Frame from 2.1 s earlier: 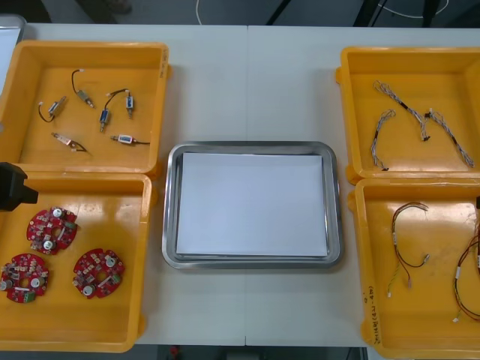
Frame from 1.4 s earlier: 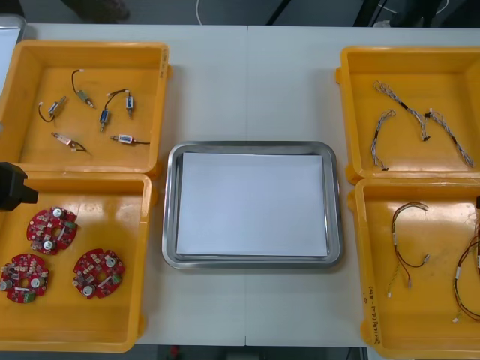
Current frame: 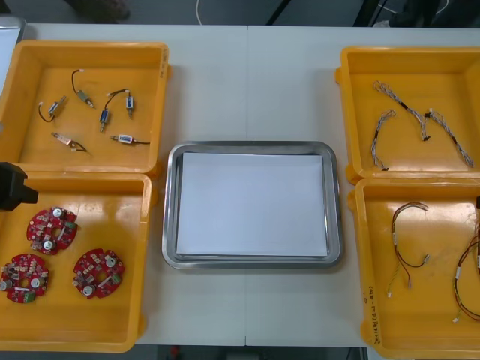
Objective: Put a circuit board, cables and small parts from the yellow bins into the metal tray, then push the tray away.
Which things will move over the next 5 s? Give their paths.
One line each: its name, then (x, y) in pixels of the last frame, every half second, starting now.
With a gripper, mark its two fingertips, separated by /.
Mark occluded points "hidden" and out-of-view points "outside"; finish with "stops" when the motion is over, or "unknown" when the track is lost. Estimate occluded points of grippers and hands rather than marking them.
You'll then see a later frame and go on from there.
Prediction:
robot's left gripper: (34, 200)/(6, 201) (34, 200)/(6, 201) (34, 200)/(6, 201) (34, 200)/(6, 201) (34, 200)/(6, 201) (45, 210)/(18, 212) (45, 226)/(18, 227) (49, 237)/(23, 239) (41, 252)/(15, 254) (40, 262)/(14, 265) (52, 270)/(28, 272)
robot's right gripper: (477, 204)/outside (477, 204)/outside (477, 204)/outside (477, 204)/outside (477, 204)/outside (478, 220)/outside outside outside (474, 251)/outside (472, 252)/outside (464, 257)/outside

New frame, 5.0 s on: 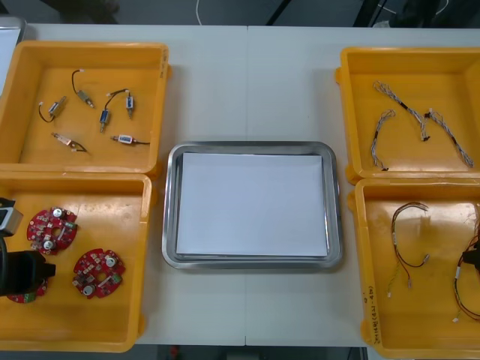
red round circuit board: (24, 278) (24, 278) (25, 278) (31, 273) (34, 255) (37, 238) (50, 224) (102, 220) (155, 217) (188, 225) (203, 231)
red, black and yellow cable: (478, 249) (478, 249) (478, 249) (478, 249) (478, 249) (478, 249) (478, 249) hidden hidden hidden (478, 179)
robot's left gripper: (52, 270)/(28, 272) (59, 273)/(35, 276) (57, 277)/(40, 278) (51, 277)/(44, 277) (25, 282)/(17, 282) (32, 253)/(24, 253) (68, 235)/(60, 233) (124, 229)/(117, 227) (184, 226)/(177, 223) (215, 234)/(208, 232) (225, 244)/(218, 241)
robot's right gripper: (464, 257)/outside (468, 261)/outside (465, 268)/outside (461, 269)/outside (465, 271)/outside (464, 270)/outside (473, 268)/(474, 268) outside outside outside outside

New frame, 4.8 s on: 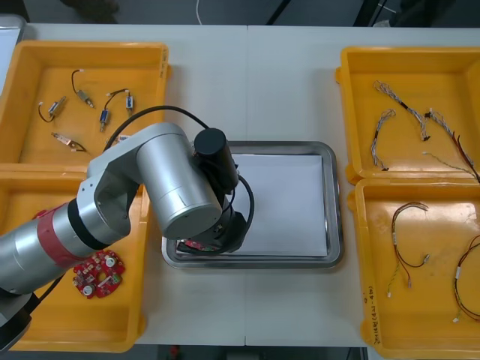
red, black and yellow cable: (477, 182) (478, 176) (477, 183) (460, 186) (429, 182) (383, 176) (331, 163) (307, 175) (292, 206) (289, 217) (283, 217)
robot's left gripper: (225, 240)/(218, 238) (233, 246)/(211, 240) (224, 227)/(198, 222) (195, 184)/(168, 183) (136, 138)/(109, 145) (78, 127)/(51, 138) (47, 126)/(19, 135) (48, 116)/(21, 121) (51, 102)/(27, 100) (47, 96)/(25, 90) (59, 99)/(38, 94)
robot's right gripper: outside outside outside (473, 204)/(474, 203) (437, 192)/(438, 192) (388, 184)/(388, 183) (335, 170)/(335, 169) (310, 178)/(310, 178) (300, 213)/(300, 212) stops

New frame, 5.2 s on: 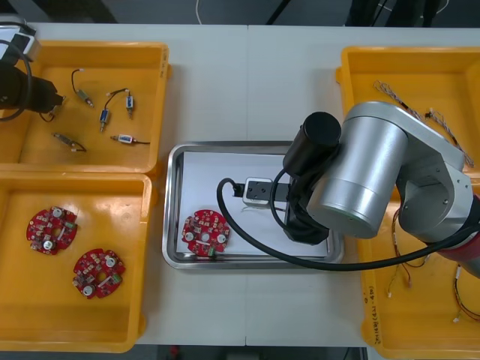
small solenoid with black lead: (53, 109) hidden hidden hidden (43, 104) (37, 93) (59, 90) (114, 108) hidden hidden hidden
robot's left gripper: (63, 102)/(42, 97) (72, 110)/(52, 105) (75, 113)/(58, 109) (70, 111)/(64, 110) (67, 111)/(61, 110) (42, 97)/(35, 95) (61, 90)/(53, 88) (128, 111)/(120, 109) (171, 142)/(163, 139) (191, 164)/(184, 162) (203, 177)/(196, 175)
robot's right gripper: (296, 213)/(296, 212) (294, 222)/(294, 221) (290, 231)/(291, 227) (291, 242)/(293, 218) (298, 220)/(305, 194) (300, 175)/(313, 149) (347, 139)/(366, 117) (400, 122)/(424, 104) (436, 123)/(463, 110) (454, 138)/(478, 129) (462, 142)/outside

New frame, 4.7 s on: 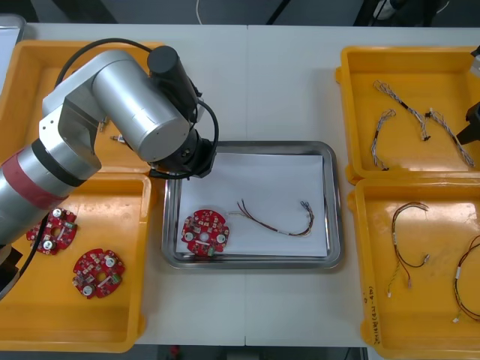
grey twisted wire bundle: (450, 137) (450, 137) (450, 137) (450, 137) (450, 137) (450, 137) (450, 137) (450, 137) (452, 136) (459, 122) (468, 96)
robot's left gripper: (197, 168)/(190, 167) (204, 181)/(197, 179) (212, 184)/(190, 178) (203, 174)/(180, 168) (178, 143)/(151, 141) (145, 117)/(117, 119) (113, 112)/(87, 119) (92, 121)/(68, 132) (86, 125)/(64, 137) (79, 129)/(58, 141) (79, 135)/(59, 147)
robot's right gripper: (459, 142)/outside (468, 140)/outside (469, 131)/outside (452, 143)/(472, 137) (448, 140)/(468, 134) (443, 150)/(463, 144) (441, 149)/(461, 143) (442, 148)/(458, 144) (451, 145)/(452, 145) (464, 127)/(464, 127) (478, 106)/(478, 106)

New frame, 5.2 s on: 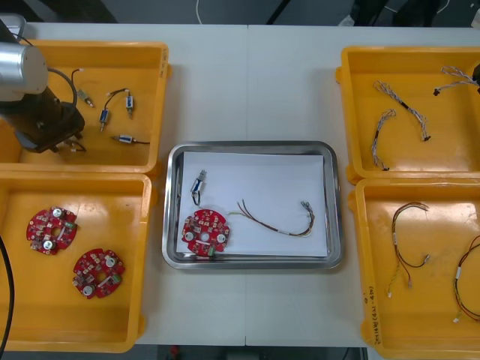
small solenoid with black lead: (68, 142) (66, 143) (62, 138) (57, 132) (70, 129) (88, 126) (103, 123) (105, 121) (112, 124) (146, 140) (180, 157)
grey twisted wire bundle: (472, 84) (440, 70) (387, 99) (335, 128) (312, 148) (296, 164) (285, 179) (286, 182) stops
robot's left gripper: (80, 139)/(60, 150) (72, 141)/(66, 144) (67, 141)/(62, 144) (60, 132)/(53, 135) (72, 123)/(65, 126) (99, 120)/(91, 122) (113, 116)/(105, 117) (115, 115)/(107, 116) (115, 115)/(108, 116) (136, 116)/(128, 117) (189, 147)/(182, 146)
robot's right gripper: outside (449, 78)/(449, 77) (398, 91)/(398, 90) (341, 127)/(341, 127) (311, 162)/(311, 162) (295, 168)/(295, 168) (290, 174)/(290, 174) (291, 179)/(293, 167) (298, 190)/(300, 167) (308, 173)/(315, 149) (329, 141)/(344, 120)

